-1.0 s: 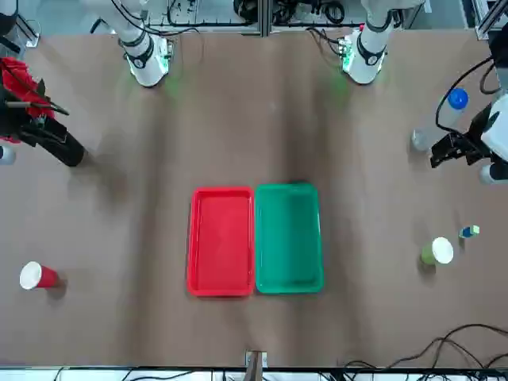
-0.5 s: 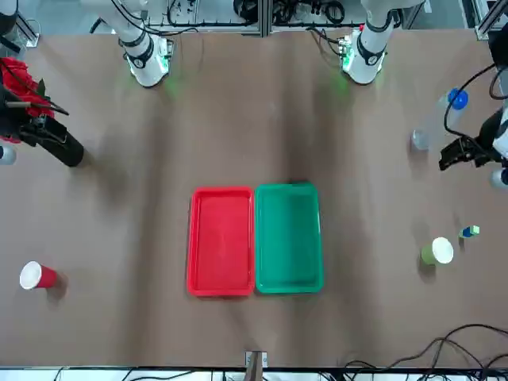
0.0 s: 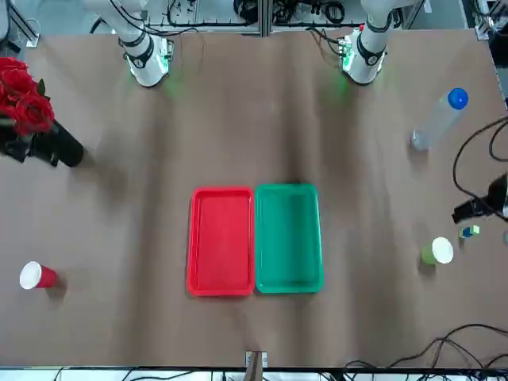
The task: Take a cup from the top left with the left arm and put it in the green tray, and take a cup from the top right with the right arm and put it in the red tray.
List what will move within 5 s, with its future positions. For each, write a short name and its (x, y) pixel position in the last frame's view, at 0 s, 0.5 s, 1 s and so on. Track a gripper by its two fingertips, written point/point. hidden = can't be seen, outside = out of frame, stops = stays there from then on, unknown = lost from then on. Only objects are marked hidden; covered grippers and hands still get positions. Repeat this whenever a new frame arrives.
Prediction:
green paper cup: (437, 252) (437, 252) (437, 252) (438, 252) (425, 244) (380, 229) (333, 220) hidden hidden hidden (291, 229)
red paper cup: (38, 275) (38, 275) (38, 275) (38, 275) (38, 275) (38, 275) (40, 274) (51, 267) (90, 253) (148, 241) (198, 232)
left gripper: (22, 162)/(28, 144) outside (17, 265)/(22, 248) (24, 275)/(29, 257) (30, 285)/(36, 265) (33, 287)/(39, 266) (36, 285)/(42, 265) (46, 278)/(52, 258) (83, 264)/(90, 244) (141, 251)/(151, 234) (190, 240)/(204, 227)
right gripper: (487, 197)/(498, 219) (459, 235)/(468, 256) (441, 239)/(451, 261) (434, 241)/(443, 263) (422, 234)/(431, 254) (378, 221)/(389, 239) (313, 215)/(326, 231) (286, 221)/(301, 235) (282, 223)/(300, 237) (305, 221)/(327, 236) (367, 213)/(389, 230)

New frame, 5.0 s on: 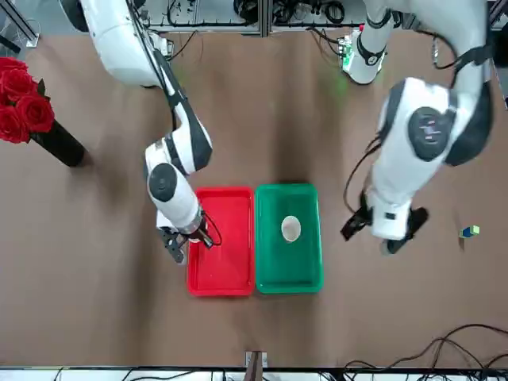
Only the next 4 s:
red paper cup: (198, 232) (210, 231) (215, 229) (219, 230) stops
left gripper: (190, 240)/(204, 227) (202, 240)/(217, 227) (207, 238)/(222, 225) (210, 238)/(226, 225) (198, 244)/(220, 229) (158, 256)/(179, 241) outside outside (16, 165)/(22, 148)
right gripper: (367, 213)/(389, 230) (419, 193)/(439, 212) (453, 146)/(466, 167) (450, 131)/(464, 152) (448, 130)/(463, 152) (448, 130)/(462, 151) (446, 127)/(460, 149) stops

